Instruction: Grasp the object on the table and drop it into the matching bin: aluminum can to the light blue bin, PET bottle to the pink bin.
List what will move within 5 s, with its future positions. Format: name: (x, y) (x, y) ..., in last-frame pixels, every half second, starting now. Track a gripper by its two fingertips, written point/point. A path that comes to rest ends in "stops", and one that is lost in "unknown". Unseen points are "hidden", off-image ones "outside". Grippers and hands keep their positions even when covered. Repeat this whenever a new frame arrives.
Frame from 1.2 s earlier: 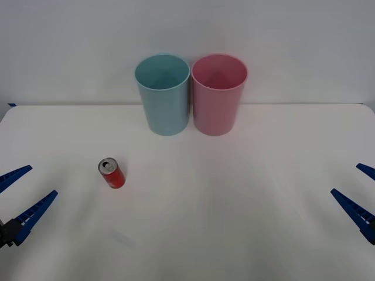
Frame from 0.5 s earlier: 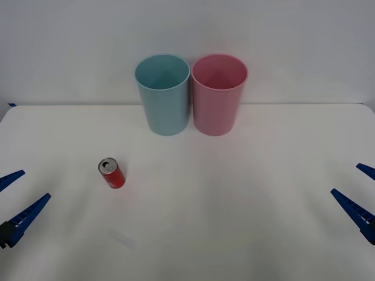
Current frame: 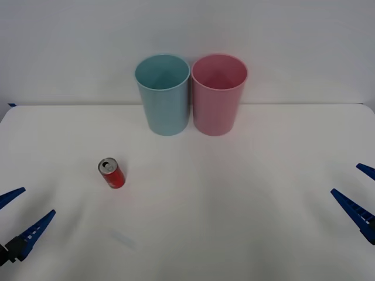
red aluminum can: (111, 173) (111, 173) (111, 173) (111, 173) (111, 173) (111, 173) (111, 173) (109, 171) (102, 155) (93, 123) (96, 90)
robot's left gripper: (51, 211)/(23, 190) (67, 214)/(37, 197) (83, 204)/(54, 191) (101, 192)/(74, 181) (117, 182)/(90, 170) (129, 173)/(103, 164) (124, 170)/(110, 165) (116, 168)/(114, 167) (112, 150)/(110, 149) (98, 117)/(95, 117) (99, 83)/(97, 83)

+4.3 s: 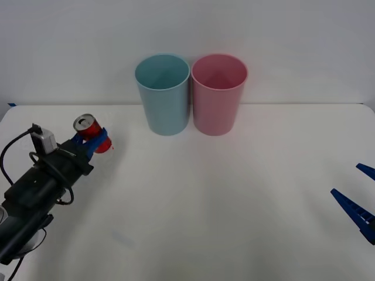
red aluminum can: (93, 133) (95, 101) (97, 69) (112, 44) (135, 34) hidden hidden hidden hidden hidden hidden
robot's left gripper: (101, 127)/(99, 126) (99, 96)/(97, 95) (101, 58)/(99, 58) (122, 36)/(120, 36) (145, 28)/(143, 28) (159, 26)/(157, 26) (165, 26)/(151, 24) (164, 31)/(138, 28) (141, 46)/(115, 42) (101, 77)/(75, 67) (64, 119)/(35, 101)

